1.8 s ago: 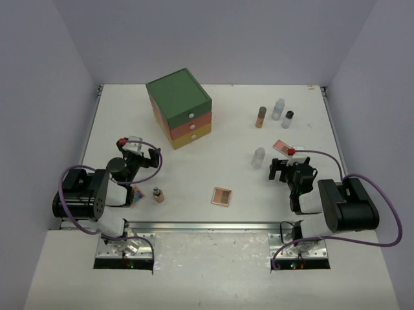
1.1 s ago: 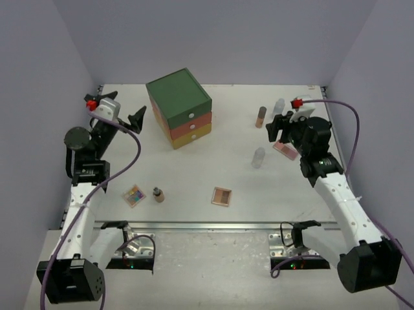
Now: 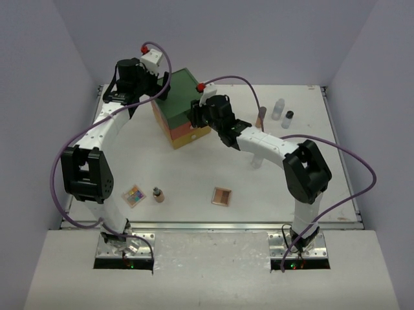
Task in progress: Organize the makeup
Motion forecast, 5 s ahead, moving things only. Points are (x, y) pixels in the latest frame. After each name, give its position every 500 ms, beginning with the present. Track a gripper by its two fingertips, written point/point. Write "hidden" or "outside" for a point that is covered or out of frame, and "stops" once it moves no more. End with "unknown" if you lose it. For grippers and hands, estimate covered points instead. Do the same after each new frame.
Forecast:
green drawer: (184, 106) (183, 105) (185, 109) (192, 118) (196, 123) stops
brown eyeshadow palette: (222, 196) (222, 196) (222, 196) (222, 196) (222, 196) (222, 196) (222, 196) (222, 196) (221, 196) (215, 191) (188, 135)
robot's left gripper: (151, 77)/(170, 87) (150, 82)/(169, 93) (150, 82)/(169, 93) (149, 81)/(168, 92) (148, 81)/(168, 92) (140, 74)/(163, 86) (130, 94)/(154, 104) (130, 99)/(153, 109) (129, 100)/(153, 110) (129, 99)/(153, 109) (132, 93)/(155, 104)
robot's right gripper: (187, 115)/(194, 113) (187, 114)/(192, 113) (189, 115)/(192, 114) (200, 134)/(205, 131) (209, 152)/(227, 139) (226, 175)/(247, 169) (222, 179)/(244, 182) (213, 186)/(235, 189) (213, 193)/(229, 194) (210, 194)/(224, 190) (180, 147)/(192, 134)

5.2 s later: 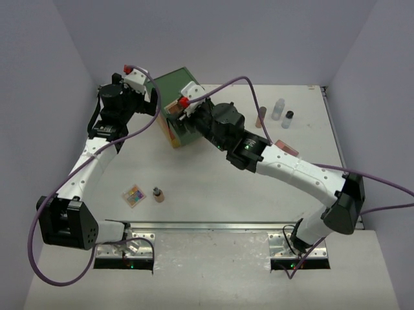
brown eyeshadow palette: (175, 108) (182, 110) hidden (195, 126) stops
robot's left gripper: (134, 86)/(157, 97) (142, 82)/(164, 90) (142, 84)/(164, 92) (142, 84)/(163, 92) (139, 84)/(161, 93) (107, 121)/(128, 135) (128, 184)/(137, 202) (131, 182)/(139, 200) (129, 189)/(137, 206) (130, 191)/(136, 203) (129, 187)/(136, 198)
robot's right gripper: (170, 113)/(184, 99) (179, 111)/(191, 101) (184, 122)/(199, 112) (190, 111)/(210, 97) (283, 106)/(307, 108) (276, 131)/(298, 135) (272, 135)/(293, 139) (271, 136)/(292, 140) (271, 136)/(292, 140) (272, 137)/(293, 140) (267, 137)/(287, 138)

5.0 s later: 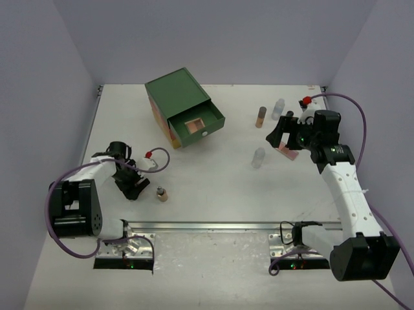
multicolored eyeshadow palette: hidden hidden (136, 139) (139, 138) (139, 135) (139, 134) (168, 124) (191, 109) (189, 118) (185, 129) (185, 130)
robot's left gripper: (129, 187)/(136, 198) (124, 148)/(133, 160) (126, 131)/(137, 147) (132, 132)/(142, 147) (133, 130)/(144, 145) (133, 131)/(143, 145) (129, 127)/(145, 147) stops
robot's right gripper: (267, 137)/(287, 138) (250, 134)/(264, 132) (173, 116)/(183, 111) (143, 132)/(153, 128) (141, 133)/(150, 130) (139, 138)/(140, 138) (167, 131)/(168, 131) (194, 112)/(195, 112) (190, 122)/(192, 122) (187, 120)/(192, 120) (191, 111)/(203, 106)

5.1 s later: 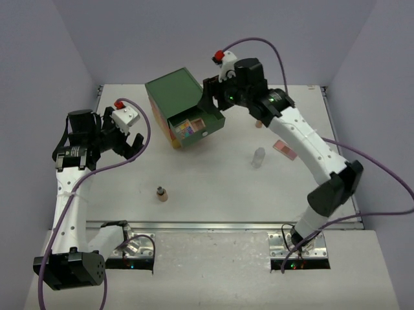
pink blush palette: (286, 150) (286, 150) (286, 150) (286, 150) (286, 150) (286, 150) (286, 151) (286, 157) (284, 162) (281, 153) (248, 127)
robot's right gripper: (200, 103)/(215, 97) (276, 114)/(295, 117) (280, 150)/(299, 146) (274, 152)/(289, 141) (273, 153)/(286, 144) (277, 154)/(290, 146) (282, 153)/(288, 149) (281, 160)/(287, 157) (279, 163)/(286, 160) (276, 154)/(283, 150) (251, 124)/(256, 116)

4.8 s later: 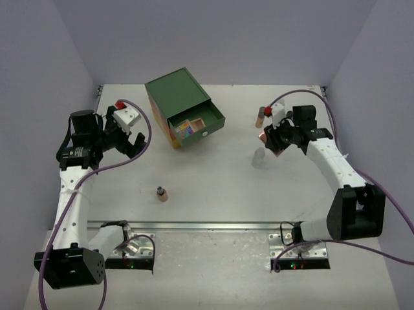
green drawer: (197, 124) (197, 124) (197, 124) (197, 124) (197, 124) (197, 124) (197, 124) (195, 122) (188, 113) (183, 106) (182, 105)
multicolored eyeshadow palette: (185, 130) (185, 130) (185, 130) (185, 130) (185, 130) (185, 130) (185, 130) (184, 128) (178, 120) hidden hidden
pink blush palette: (271, 144) (222, 107) (201, 108) (194, 118) (196, 121) (200, 122) (203, 123) (202, 121) (195, 114) hidden hidden
robot's left gripper: (131, 126)/(148, 144) (131, 126)/(148, 144) (128, 126)/(146, 143) (128, 126)/(146, 143) (128, 126)/(145, 143) (129, 126)/(147, 143) (132, 95)/(151, 109) (141, 89)/(161, 101) (143, 87)/(163, 99) stops
robot's right gripper: (267, 145)/(274, 139) (231, 110)/(236, 100) (198, 115)/(198, 104) (198, 120)/(197, 110) (196, 123)/(195, 108) (193, 107)/(199, 91) (210, 132)/(218, 128) (202, 140)/(210, 138) (192, 129)/(200, 127) (185, 121)/(192, 119) (183, 118)/(192, 116)

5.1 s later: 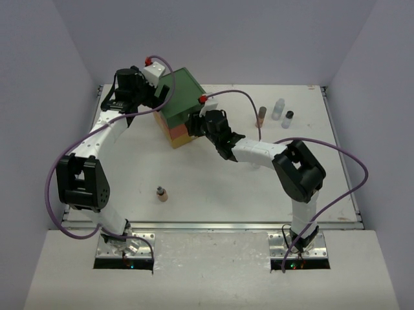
orange drawer: (184, 118) (184, 118) (184, 118) (184, 118) (185, 118) (187, 122) (195, 132) stops
robot's right gripper: (186, 122)/(195, 120) (186, 126)/(196, 124) (187, 127)/(196, 125) (187, 126)/(195, 124) (189, 125)/(192, 124) (191, 128)/(194, 127) (202, 144)/(205, 143) (204, 151)/(221, 142) (246, 148)/(269, 146) (254, 158)/(271, 156) (255, 150)/(267, 149)

